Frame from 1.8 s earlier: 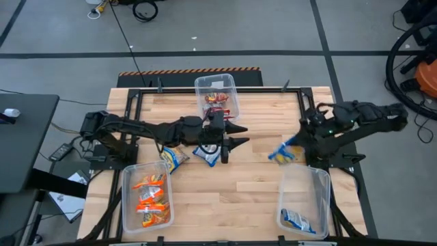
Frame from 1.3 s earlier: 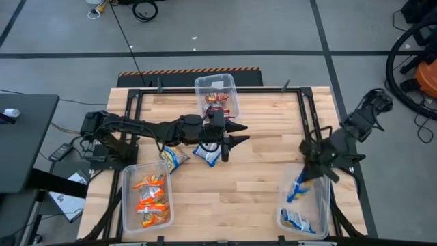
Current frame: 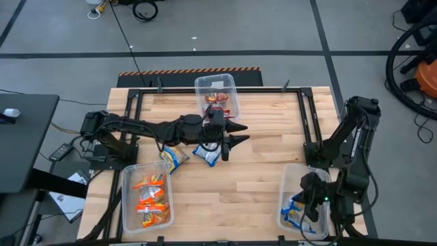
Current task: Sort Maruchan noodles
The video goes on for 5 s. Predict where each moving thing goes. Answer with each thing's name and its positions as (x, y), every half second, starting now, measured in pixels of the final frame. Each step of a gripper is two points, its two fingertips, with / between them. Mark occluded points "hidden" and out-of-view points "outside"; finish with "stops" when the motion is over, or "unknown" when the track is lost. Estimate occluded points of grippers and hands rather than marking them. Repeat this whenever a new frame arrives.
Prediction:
robot's left gripper: (247, 128)/(249, 136) (247, 127)/(249, 135) (247, 127)/(249, 135) (247, 127)/(249, 134) (247, 125)/(249, 133) (248, 129)/(249, 137) (248, 130)/(249, 138) (240, 133)/(241, 141) (235, 138)/(237, 145) stops
robot's right gripper: (293, 199)/(293, 199) (290, 197)/(290, 197) (293, 197)/(293, 196) (294, 204)/(295, 201) (304, 211)/(303, 203) (302, 205)/(302, 204) (299, 202)/(299, 202) (302, 211)/(303, 205) (299, 202)/(301, 194) (301, 209)/(302, 206) (301, 207)/(301, 207)

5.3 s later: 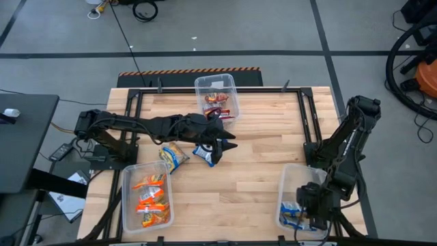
blue noodle packet: (210, 150) (210, 150) (210, 150) (210, 150) (210, 150) (211, 150) (217, 152) (226, 155) (232, 154) (234, 149) (234, 143)
robot's left gripper: (235, 137)/(237, 145) (235, 137)/(237, 145) (228, 157)/(230, 163) (209, 145)/(214, 149) (209, 140)/(217, 145) (210, 142)/(216, 145) (212, 145)/(212, 145) (232, 148)/(232, 148) (237, 148)/(237, 148) (238, 144)/(238, 144) (238, 137)/(238, 137)
robot's right gripper: (306, 218)/(306, 214) (310, 213)/(308, 202) (298, 184)/(300, 175) (298, 177)/(299, 169) (293, 167)/(294, 159) (288, 162)/(291, 154) (279, 154)/(280, 143) (265, 155)/(264, 144) (251, 157)/(248, 144) (248, 159)/(244, 142) (252, 148)/(249, 130)

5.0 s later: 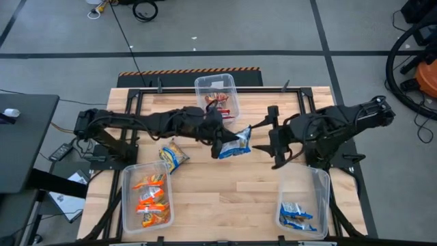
blue noodle packet: (234, 143) (234, 148) (234, 149) (235, 149) (261, 164) (288, 179) (300, 190) (295, 195) stops
robot's left gripper: (238, 137)/(238, 137) (238, 145)/(238, 146) (239, 146)/(239, 146) (238, 144)/(238, 145) (221, 118)/(223, 126) (218, 124)/(220, 132) (220, 135)/(222, 143) (213, 145)/(214, 153) (192, 143)/(196, 150) (171, 142)/(180, 147) (169, 138)/(178, 140)
robot's right gripper: (252, 148)/(249, 130) (251, 160)/(245, 142) (245, 153)/(241, 140) (242, 147)/(242, 146) (256, 153)/(256, 153) (306, 182)/(306, 182) (306, 187)/(306, 187) (295, 192)/(298, 191) (287, 188)/(288, 180) (279, 170)/(279, 162) (277, 167)/(278, 159)

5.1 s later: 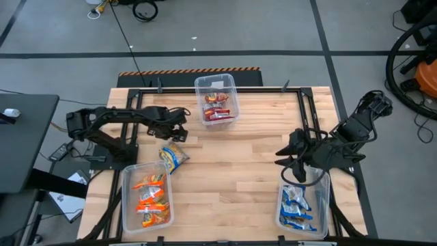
blue noodle packet: (173, 156) (175, 157) (220, 138) (226, 156) (233, 174) (239, 193) (231, 189) (224, 186) (219, 184) (216, 183) (218, 178)
robot's left gripper: (168, 138)/(177, 140) (175, 144)/(177, 145) (220, 132)/(220, 132) (240, 165)/(240, 165) (240, 184)/(240, 184) (240, 186)/(240, 186) (229, 197)/(229, 197) (224, 187)/(224, 187) (224, 180)/(224, 180) (220, 178)/(220, 178) (219, 179)/(219, 179)
robot's right gripper: (276, 164)/(276, 156) (270, 154)/(272, 146) (266, 147)/(267, 138) (262, 161)/(255, 147) (254, 170)/(244, 155) (249, 185)/(238, 173) (245, 191)/(235, 179) (249, 168)/(242, 154) (239, 174)/(229, 163) (232, 176)/(221, 161) (225, 174)/(221, 169)

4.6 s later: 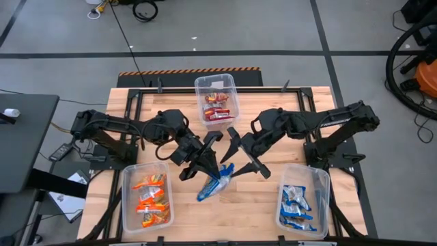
blue noodle packet: (216, 182) (219, 177) (233, 167) (258, 162) (279, 175) (295, 184) stops
robot's left gripper: (219, 179)/(219, 179) (219, 179)/(219, 179) (226, 168)/(221, 174) (217, 149)/(213, 159) (216, 123)/(218, 133) (213, 131)/(215, 140) (213, 130)/(215, 139) (202, 133)/(205, 140) (193, 131)/(193, 131) (166, 127)/(166, 127) (165, 141)/(165, 142)
robot's right gripper: (231, 177)/(220, 163) (223, 171)/(221, 169) (236, 152)/(236, 152) (275, 150)/(275, 150) (310, 167)/(310, 167) (302, 175)/(302, 174) (312, 192)/(313, 186) (298, 176)/(297, 168) (271, 147)/(271, 146) (293, 114)/(293, 112) (277, 138)/(277, 137)

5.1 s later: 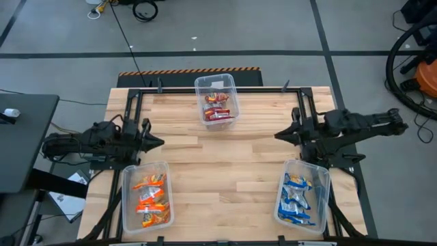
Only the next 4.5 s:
robot's left gripper: (165, 142)/(165, 143) (165, 140)/(165, 141) (164, 143)/(164, 144) (167, 148)/(167, 149) (165, 157)/(165, 158) (170, 147)/(170, 148) stops
robot's right gripper: (275, 138)/(274, 137) (274, 131)/(274, 130) (287, 131)/(287, 130) (287, 134)/(287, 132) (279, 145)/(279, 144) (273, 137)/(273, 136) stops

